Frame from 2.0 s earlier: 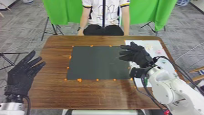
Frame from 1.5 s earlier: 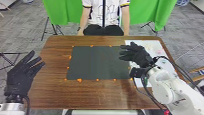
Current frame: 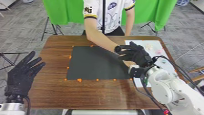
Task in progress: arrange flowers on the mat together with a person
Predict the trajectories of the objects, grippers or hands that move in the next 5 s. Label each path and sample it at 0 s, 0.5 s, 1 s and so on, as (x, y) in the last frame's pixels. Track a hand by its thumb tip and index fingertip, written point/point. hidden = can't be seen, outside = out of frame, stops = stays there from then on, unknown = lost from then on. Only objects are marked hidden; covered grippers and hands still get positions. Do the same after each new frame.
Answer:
dark green leafy sprig: (144, 78) hidden (85, 68) (82, 69) stops
light green three-branched sprig: hidden hidden hidden hidden hidden hidden hidden (166, 77) (166, 77) (166, 77) (160, 73)
right black-gloved robot hand: (127, 59)/(120, 46) (127, 59)/(120, 46) (127, 59)/(120, 47) (127, 59)/(120, 47) (128, 59)/(121, 46) (134, 58)/(127, 44) (149, 65)/(145, 52) (164, 70)/(156, 63) (170, 77)/(164, 73) (169, 81)/(166, 78) (164, 78)/(161, 76)
human hand with wristwatch: (142, 68)/(142, 73) (135, 66)/(133, 71) (91, 57)/(87, 65) (87, 57)/(83, 64) (89, 45)/(85, 49) outside outside outside outside outside outside

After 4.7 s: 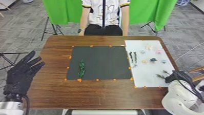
light green three-branched sprig: (166, 77) (157, 70) (148, 64) (132, 58) (102, 59) (91, 67) (92, 70) stops
left black-gloved robot hand: (32, 72)/(34, 51) (31, 71)/(33, 51) (30, 71)/(32, 50) (30, 70)/(32, 50) (33, 68)/(35, 47) (36, 65)/(39, 44) (38, 64)/(41, 42) (37, 65)/(41, 44) (34, 67)/(38, 47) (30, 67)/(32, 46) (21, 71)/(19, 49)
right black-gloved robot hand: (169, 82)/(166, 80) (160, 75)/(157, 73) (152, 68)/(149, 65) (138, 61)/(134, 58) (107, 62)/(104, 58) (96, 68)/(93, 65) (96, 70)/(93, 67) (97, 70)/(92, 66) (99, 68)/(93, 63) (118, 58)/(115, 41) (136, 48)/(132, 33)

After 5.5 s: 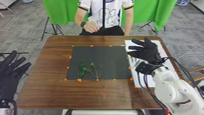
dark green forked stem: (133, 59) (133, 59) (122, 65) (114, 70) stops
left black-gloved robot hand: (18, 73)/(15, 51) (22, 72)/(19, 50) (25, 72)/(23, 51) (27, 72)/(27, 51) (29, 71)/(28, 50) (29, 71)/(28, 50) (29, 72)/(29, 51) (29, 72)/(29, 51) (29, 71)/(30, 50) (28, 70)/(29, 49) (27, 69)/(28, 47)
right black-gloved robot hand: (135, 57)/(132, 40) (136, 57)/(133, 40) (135, 56)/(131, 40) (133, 56)/(130, 40) (132, 56)/(127, 41) (135, 57)/(129, 43) (139, 62)/(134, 51) (146, 63)/(139, 57) (146, 63)/(139, 60) (144, 63)/(140, 60) (143, 63)/(141, 60)
human hand with wristwatch: (100, 27)/(98, 31) (133, 53)/(130, 58) (122, 59)/(121, 64) (113, 64)/(113, 69) (112, 62)/(113, 67) (89, 19)/(87, 24) outside outside outside outside outside

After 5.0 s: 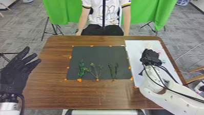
left black-gloved robot hand: (27, 69)/(28, 47) (23, 63)/(22, 40) (27, 52)/(26, 27) (32, 50)/(32, 25) (36, 50)/(38, 26) (34, 50)/(36, 25) (30, 54)/(31, 30) (25, 62)/(26, 40) (24, 67)/(25, 45) (26, 71)/(25, 50) (27, 72)/(27, 51)
right black-gloved robot hand: (143, 63)/(141, 60) (116, 57)/(113, 53) (81, 64)/(78, 60) (78, 67)/(75, 64) (79, 69)/(75, 66) (79, 69)/(74, 66) (77, 65)/(69, 61) (89, 55)/(80, 48) (124, 50)/(117, 35) (131, 61)/(124, 47) (132, 59)/(126, 45)

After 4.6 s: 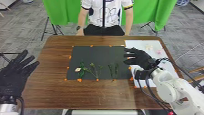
dark blue rose: (153, 60) hidden hidden (92, 46) (87, 52) (82, 58) stops
right black-gloved robot hand: (131, 63)/(124, 50) (132, 58)/(126, 43) (133, 57)/(127, 42) (133, 57)/(128, 42) (134, 57)/(128, 42) (134, 57)/(128, 42) (137, 56)/(131, 42) (148, 55)/(143, 42) (162, 58)/(155, 50) (167, 61)/(160, 56) (165, 63)/(161, 60)
human hand with wristwatch: outside (137, 40)/(135, 45) (148, 52)/(147, 56) (117, 49)/(115, 53) (88, 49)/(85, 54) (83, 42)/(80, 46) (82, 22)/(80, 27) outside outside outside outside

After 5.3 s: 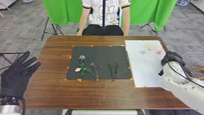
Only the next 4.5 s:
left black-gloved robot hand: (28, 73)/(28, 52) (25, 70)/(26, 49) (21, 69)/(21, 48) (23, 67)/(22, 46) (24, 66)/(24, 45) (26, 65)/(26, 44) (27, 66)/(27, 45) (26, 69)/(27, 48) stops
right black-gloved robot hand: (165, 64)/(162, 62) (160, 63)/(157, 59) (120, 53)/(117, 50) (88, 56)/(84, 53) (88, 61)/(85, 58) (89, 66)/(85, 64) (89, 67)/(83, 64) (92, 53)/(81, 48) (121, 50)/(112, 38) (136, 52)/(131, 37)

